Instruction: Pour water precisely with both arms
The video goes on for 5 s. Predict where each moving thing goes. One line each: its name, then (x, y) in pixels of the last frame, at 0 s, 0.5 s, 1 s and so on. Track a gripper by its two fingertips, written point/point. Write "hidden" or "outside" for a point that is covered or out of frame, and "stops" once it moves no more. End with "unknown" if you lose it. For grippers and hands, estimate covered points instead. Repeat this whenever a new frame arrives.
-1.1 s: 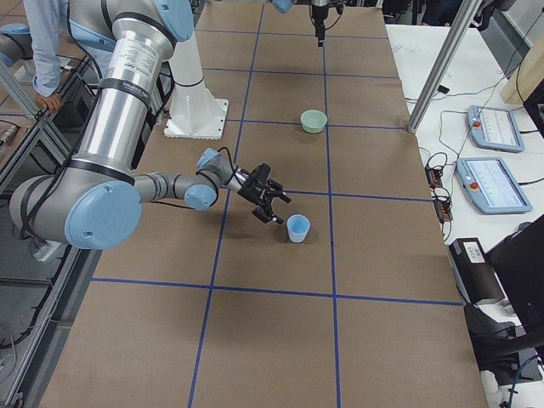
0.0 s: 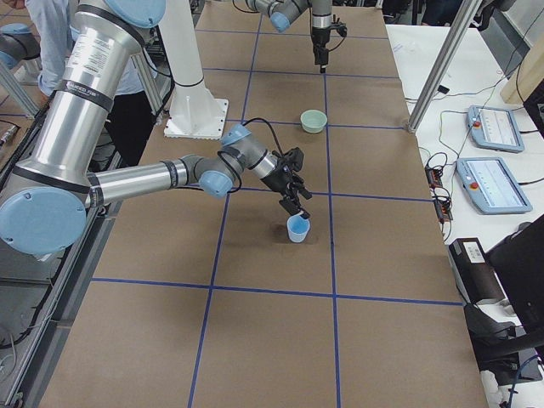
light green bowl: (314, 122) (314, 122) (314, 122) (314, 122) (317, 117) (325, 107) (323, 88) (316, 62) (309, 37) (306, 39) (303, 43)
robot's left gripper: (319, 66)/(324, 74) (316, 95)/(321, 103) (311, 103)/(316, 111) (310, 107)/(313, 116) (311, 114)/(311, 116) (318, 107)/(318, 108) (330, 74)/(330, 74) (326, 40)/(326, 40) (313, 29)/(313, 29) (309, 32)/(309, 32) (307, 34)/(307, 34)
robot's right gripper: (310, 200)/(308, 218) (320, 219)/(322, 239) (313, 245)/(318, 271) (305, 250)/(311, 277) (303, 247)/(309, 276) (300, 248)/(305, 277) (292, 249)/(296, 278) stops

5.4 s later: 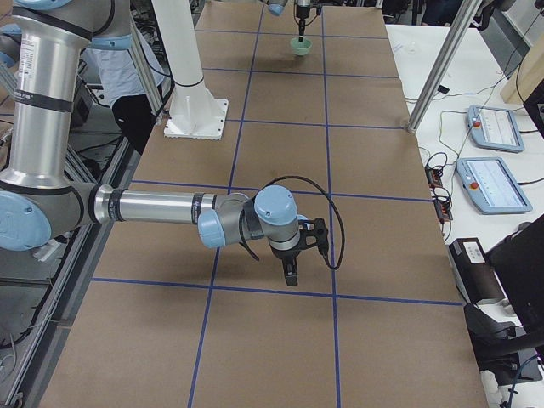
robot's left gripper: (303, 41)/(303, 41) (300, 44)/(300, 45) (302, 41)/(301, 45) (309, 33)/(308, 40) (319, 4)/(317, 12) outside/(316, 1) outside outside outside stops
robot's right gripper: (290, 250)/(294, 279) (291, 250)/(294, 279) (291, 250)/(294, 279) (288, 256)/(291, 285) (289, 257)/(291, 286) (296, 238)/(296, 267) (298, 234)/(297, 263) (296, 237)/(295, 266) (295, 239)/(293, 268) (295, 239)/(293, 269) (291, 243)/(289, 272)

